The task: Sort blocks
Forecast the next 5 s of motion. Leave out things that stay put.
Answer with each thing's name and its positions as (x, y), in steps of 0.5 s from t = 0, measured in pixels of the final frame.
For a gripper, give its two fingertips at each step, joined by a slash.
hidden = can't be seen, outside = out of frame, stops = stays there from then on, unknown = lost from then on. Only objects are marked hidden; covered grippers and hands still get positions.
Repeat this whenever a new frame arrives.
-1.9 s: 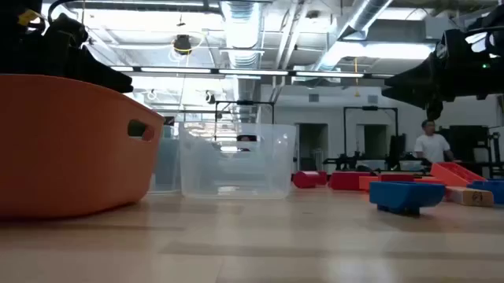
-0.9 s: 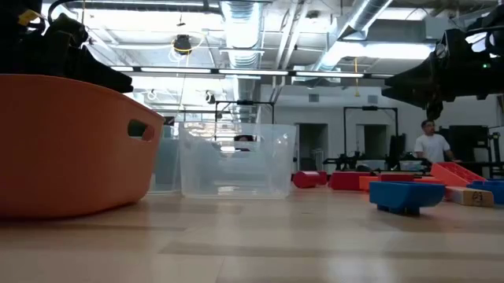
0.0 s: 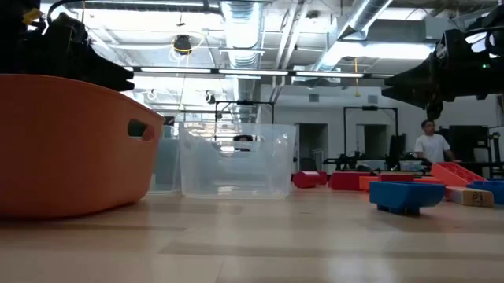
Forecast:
small red block: (396, 180) (396, 180) (396, 180) (396, 180) (396, 180) (396, 180) (396, 180) (396, 180) (396, 180) (396, 180) (380, 160)
robot's left gripper: (133, 91)/(133, 83) (134, 88)/(135, 78) (135, 85)/(134, 75) (136, 72)/(133, 59) (188, 70)/(191, 66) (262, 94)/(265, 90) (273, 98)/(275, 95) (241, 63)/(243, 59) (210, 68)/(211, 64) (200, 59)/(201, 57) (196, 65)/(197, 63)
robot's right gripper: (384, 86)/(384, 95) (384, 79)/(384, 87) (384, 86)/(384, 95) (383, 80)/(384, 89) (366, 97)/(368, 103) (366, 94)/(368, 101) (372, 116)/(372, 121) (375, 128)/(361, 125) (408, 168)/(385, 163) (409, 176)/(385, 171) (405, 196)/(385, 192)

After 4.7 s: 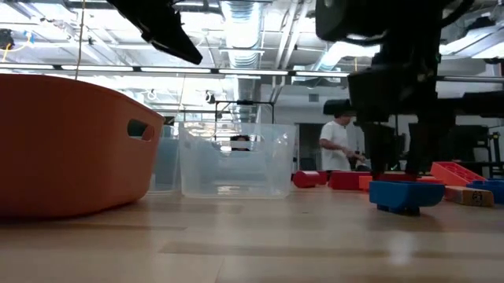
small red block: (396, 180) (369, 146) (342, 112) (273, 59) (250, 52) (245, 49) (242, 41) (232, 50) (218, 73) hidden hidden
robot's left gripper: (199, 63)/(200, 60) (196, 66)/(196, 64) (211, 63)/(212, 62) (221, 45)/(221, 42) (225, 35)/(224, 31) (244, 29)/(244, 30) (246, 26)/(246, 25) (246, 21)/(246, 20) (231, 51)/(232, 51) (181, 129)/(184, 128) (184, 118)/(190, 116)
robot's right gripper: (406, 184)/(382, 179) (400, 199)/(389, 196) (337, 120)/(337, 120) (262, 67)/(262, 67) (244, 59)/(244, 59) (241, 56)/(241, 56) (236, 45)/(236, 45) (232, 39)/(234, 41) (274, 68)/(276, 72) (295, 104)/(297, 102) (315, 134)/(309, 129)

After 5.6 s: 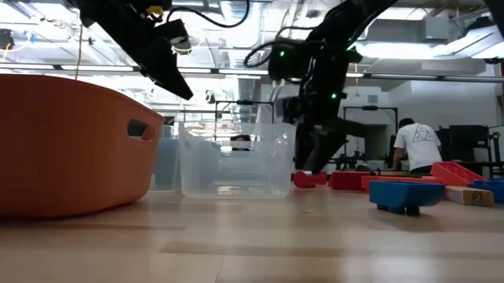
red cylinder block: (306, 179) (303, 156) (301, 133) (275, 85) (234, 20) (220, 30) (206, 41) (193, 54) (186, 76) (179, 97) (174, 115)
robot's left gripper: (189, 99)/(191, 97) (182, 99)/(182, 98) (187, 95)/(187, 93) (220, 47)/(221, 43) (228, 2)/outside outside (229, 10)/(228, 6) (206, 52)/(204, 49) (165, 81)/(160, 74) (179, 87)/(181, 87) (184, 127)/(188, 126)
robot's right gripper: (314, 176)/(301, 169) (322, 189)/(312, 184) (315, 157)/(314, 156) (256, 76)/(256, 76) (229, 23)/(229, 24) (211, 13)/(212, 14) (222, 23)/(225, 26) (301, 93)/(303, 91) (318, 84)/(322, 83) (309, 108)/(311, 106) (304, 111)/(307, 109)

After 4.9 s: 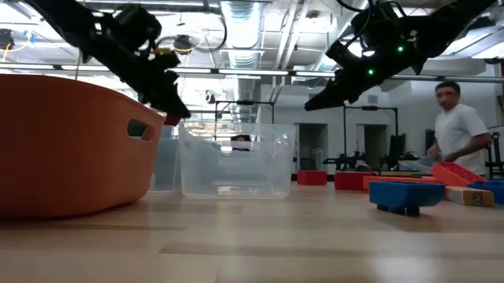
red rectangular block: (312, 178) (312, 178) (312, 178) (312, 178) (314, 178) (293, 145) (268, 104) (242, 64) (229, 42) (228, 34) (220, 50)
robot's left gripper: (185, 118)/(189, 118) (177, 153)/(181, 153) (174, 155)/(180, 156) (195, 110)/(199, 108) (195, 107)/(195, 103) (192, 108)/(192, 106) (206, 89)/(206, 86) (225, 35)/(225, 30) (230, 26)/(230, 19) (243, 21)/(243, 18) (235, 35)/(235, 33)
robot's right gripper: (304, 110)/(307, 107) (304, 109)/(307, 107) (303, 108)/(307, 107) (310, 147)/(309, 143) (312, 174)/(308, 169) (323, 187)/(319, 184) (297, 132)/(296, 131) (240, 71)/(240, 72) (226, 46)/(226, 47) (223, 39)/(224, 40) (254, 61)/(256, 63)

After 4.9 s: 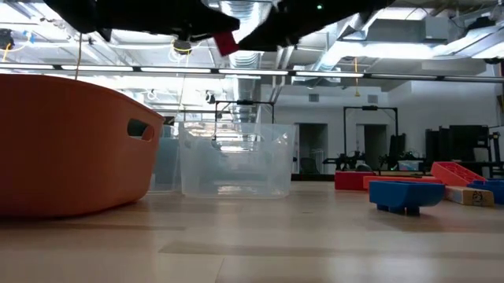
red rectangular block: (224, 36) (206, 90) hidden hidden hidden hidden hidden hidden hidden hidden hidden
red rectangular block: (355, 181) (355, 181) (355, 181) (355, 181) (355, 181) (359, 182) (316, 142) (257, 70) (241, 29) (239, 23) (239, 30)
robot's left gripper: (239, 26)/(239, 24) (210, 106)/(212, 107) (170, 146)/(174, 146) (179, 129)/(183, 129) (180, 100)/(184, 98) (180, 100)/(183, 98) (184, 96)/(185, 93) (210, 79)/(208, 74) (236, 57)/(236, 51) (253, 48)/(254, 40) (254, 46)/(254, 42)
robot's right gripper: (240, 48)/(242, 51) (278, 94)/(279, 95) (310, 122)/(309, 121) (345, 170)/(341, 166) (348, 178)/(346, 174) (353, 182)/(352, 180) (304, 143)/(304, 143) (247, 57)/(249, 58) (238, 23)/(239, 24) (237, 15)/(238, 17) (240, 26)/(242, 30)

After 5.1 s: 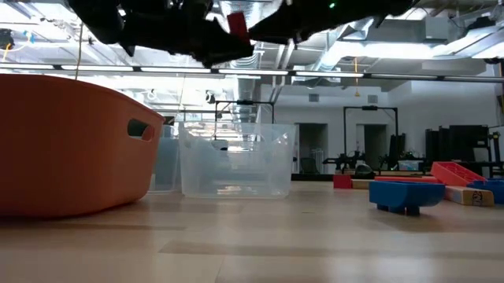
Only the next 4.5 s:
red rectangular block: (239, 32) (195, 99) (177, 116) hidden hidden hidden hidden hidden hidden hidden
robot's left gripper: (251, 53)/(252, 50) (189, 122)/(191, 124) (171, 136)/(173, 137) (166, 138)/(169, 140) (168, 120)/(171, 121) (164, 104)/(166, 103) (162, 107)/(164, 106) stops
robot's right gripper: (249, 32)/(251, 36) (309, 92)/(310, 95) (341, 142)/(342, 141) (369, 171)/(366, 169) (374, 185)/(371, 181) (368, 174)/(363, 170) (360, 175)/(357, 171) (359, 182)/(356, 178) (358, 179)/(359, 173) (351, 179)/(357, 175)

